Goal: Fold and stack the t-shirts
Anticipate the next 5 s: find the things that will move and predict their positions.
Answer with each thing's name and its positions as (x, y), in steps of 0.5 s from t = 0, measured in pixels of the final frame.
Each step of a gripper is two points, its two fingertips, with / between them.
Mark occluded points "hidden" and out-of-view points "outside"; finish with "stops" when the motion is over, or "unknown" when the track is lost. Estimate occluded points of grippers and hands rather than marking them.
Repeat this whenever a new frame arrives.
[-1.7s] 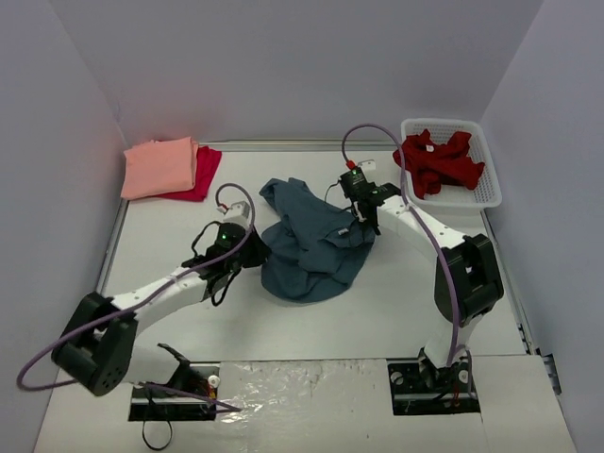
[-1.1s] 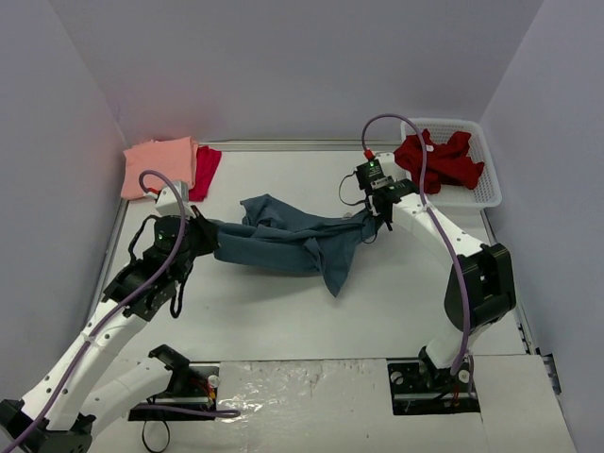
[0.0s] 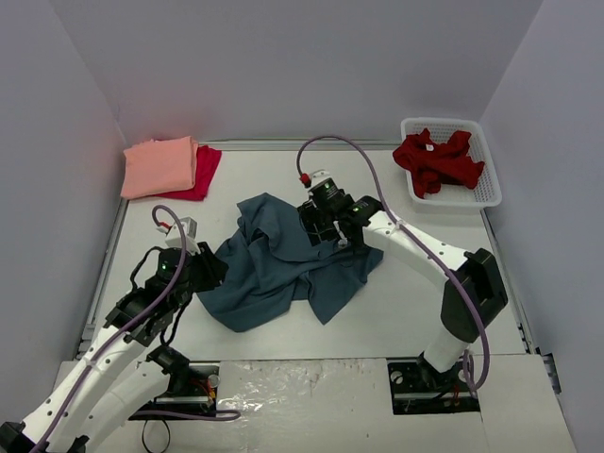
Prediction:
dark teal t-shirt: (286, 264) (286, 264) (286, 264) (288, 263) (289, 260) (290, 259) (292, 259) (293, 259) (292, 258) (285, 244) (282, 246)
robot's left gripper: (219, 266)/(226, 264) (214, 269)/(223, 268) (214, 271)/(223, 269) (214, 272)/(223, 270) (208, 274)/(230, 269) (213, 257)/(239, 249) (221, 226)/(243, 217) (248, 217)/(257, 213) (255, 217)/(257, 216) (232, 185)/(234, 184) (220, 195)/(223, 195)
robot's right gripper: (316, 236)/(338, 226) (304, 262)/(323, 250) (312, 260)/(314, 258) (314, 225)/(316, 224) (324, 198)/(326, 197) (347, 207)/(349, 206) (354, 215)/(356, 214) (355, 215)/(357, 215) (355, 215)/(357, 215) (362, 190)/(365, 190) (365, 185)/(368, 184)

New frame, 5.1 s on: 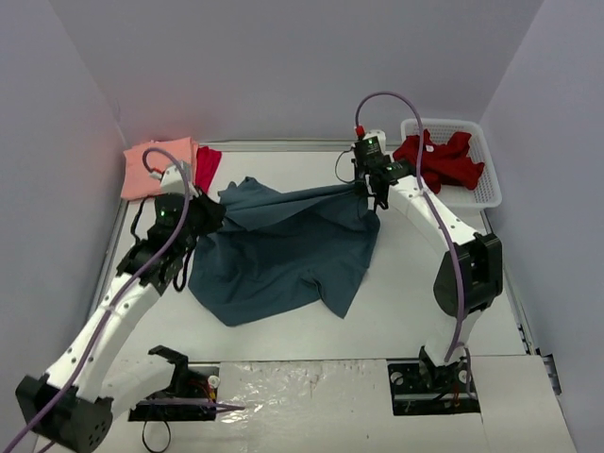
dark teal t-shirt: (281, 246) (318, 259) (319, 260) (319, 261) (319, 261) (319, 261) (319, 261) (318, 261) (312, 258) (305, 257) (306, 233)
robot's left gripper: (218, 206)/(221, 205) (195, 245)/(217, 237) (226, 243)/(248, 236) (279, 226)/(293, 227) (290, 244)/(303, 248) (288, 247)/(301, 251) (294, 250)/(296, 251) (280, 232)/(282, 232) (236, 211)/(239, 211) (178, 215)/(180, 215) (168, 211)/(170, 210)
robot's right gripper: (366, 189)/(368, 189) (384, 192)/(386, 192) (380, 195)/(382, 195) (376, 202)/(378, 202) (375, 207)/(378, 207) (375, 207)/(378, 207) (375, 209)/(378, 209) (376, 211)/(378, 211) (392, 197)/(394, 197) (427, 191)/(430, 192) (433, 178)/(436, 179)

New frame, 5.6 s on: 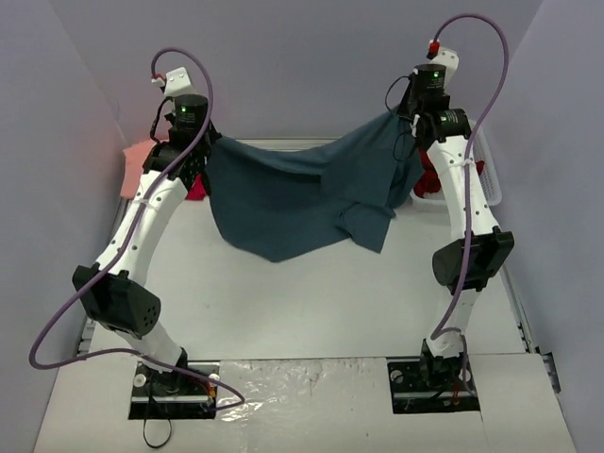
dark teal t-shirt: (312, 189) (295, 165) (300, 250) (294, 228) (289, 203) (303, 211) stops
robot's left gripper: (201, 128)/(203, 127) (146, 160)/(148, 159) (147, 182)/(149, 181) (191, 147)/(193, 146) (160, 117)/(166, 115) (132, 184)/(158, 171) (199, 209)/(219, 201) (226, 233)/(246, 229) (228, 248)/(247, 245) (225, 251)/(245, 248) (223, 252)/(244, 249)
robot's right gripper: (405, 107)/(408, 108) (442, 136)/(445, 137) (465, 158)/(469, 159) (413, 128)/(416, 129) (431, 105)/(434, 106) (429, 133)/(469, 147) (388, 178)/(414, 184) (361, 228)/(381, 228) (337, 262)/(356, 258) (347, 275)/(364, 274) (354, 278)/(370, 279)

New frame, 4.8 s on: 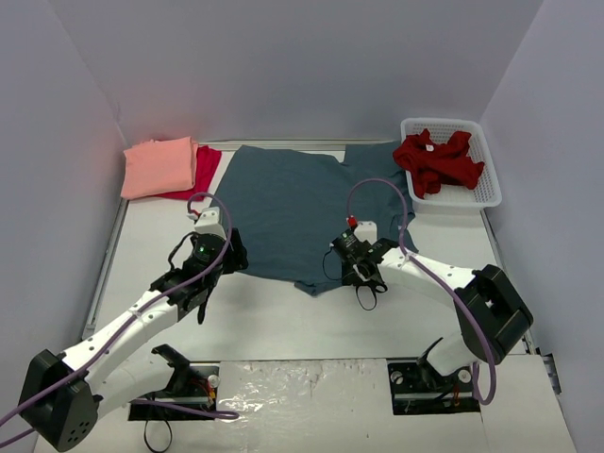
dark teal t-shirt: (305, 214) (305, 214) (305, 214) (304, 213) (301, 210) (298, 206) (295, 201) stops
robot's left gripper: (224, 252)/(244, 249) (223, 252)/(244, 250) (223, 252)/(243, 250) (222, 259)/(243, 257) (220, 260)/(241, 258) (218, 261)/(239, 259) (220, 264)/(241, 263) (215, 265)/(237, 264) (213, 263)/(235, 261) stops
robot's right gripper: (352, 281)/(369, 280) (353, 279)/(368, 279) (353, 276)/(355, 276) (355, 270)/(357, 270) (343, 234)/(345, 234) (326, 194)/(328, 194) (320, 219)/(336, 216) (320, 244)/(331, 241) (315, 247)/(326, 244) (316, 247)/(319, 246) (321, 248)/(323, 248)

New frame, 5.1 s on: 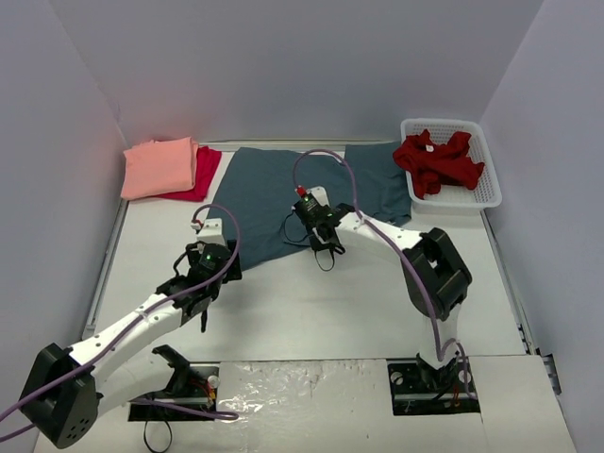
dark teal t-shirt: (294, 201) (299, 205) (305, 216) (310, 226) (310, 227) (310, 227) (310, 227) (310, 227) (309, 228) (306, 230) (304, 231)
robot's left gripper: (210, 262)/(234, 260) (209, 261)/(233, 258) (211, 261)/(235, 260) (213, 262)/(236, 260) (216, 261)/(239, 259) (234, 236)/(236, 236) (252, 191)/(254, 190) (257, 185)/(259, 185) (252, 195)/(254, 195) (248, 198)/(249, 198) (231, 210)/(232, 209)
robot's right gripper: (322, 245)/(324, 244) (343, 234)/(345, 234) (363, 257)/(366, 257) (354, 281)/(365, 280) (352, 266)/(355, 266) (355, 239)/(357, 239) (354, 205)/(356, 205) (362, 193)/(364, 194) (363, 189)/(365, 190) (369, 190)/(372, 191) (367, 191)/(370, 192)

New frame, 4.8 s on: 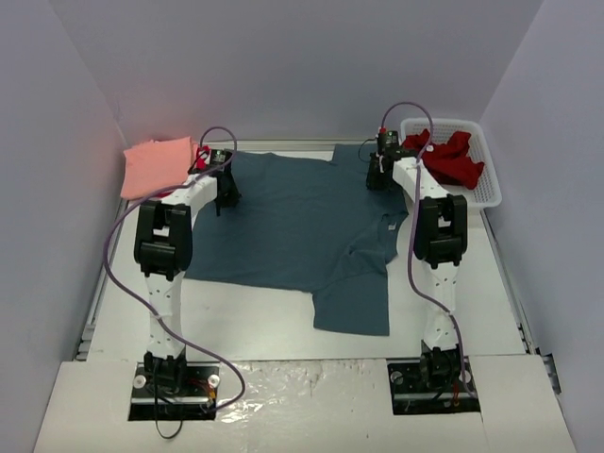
robot's left gripper: (234, 206)/(236, 205) (229, 211)/(231, 211) (230, 207)/(232, 207) (234, 193)/(236, 192) (235, 175)/(237, 174) (230, 200)/(232, 200) (222, 227)/(224, 227) (225, 237)/(227, 237) (225, 244)/(227, 243) stops
robot's right gripper: (368, 188)/(371, 189) (368, 189)/(370, 190) (376, 183)/(379, 183) (377, 174)/(379, 175) (369, 173)/(372, 174) (349, 182)/(353, 182) (365, 225)/(369, 225) (370, 254)/(373, 254) (368, 261)/(371, 261) (374, 269)/(376, 270) (371, 263)/(398, 272)

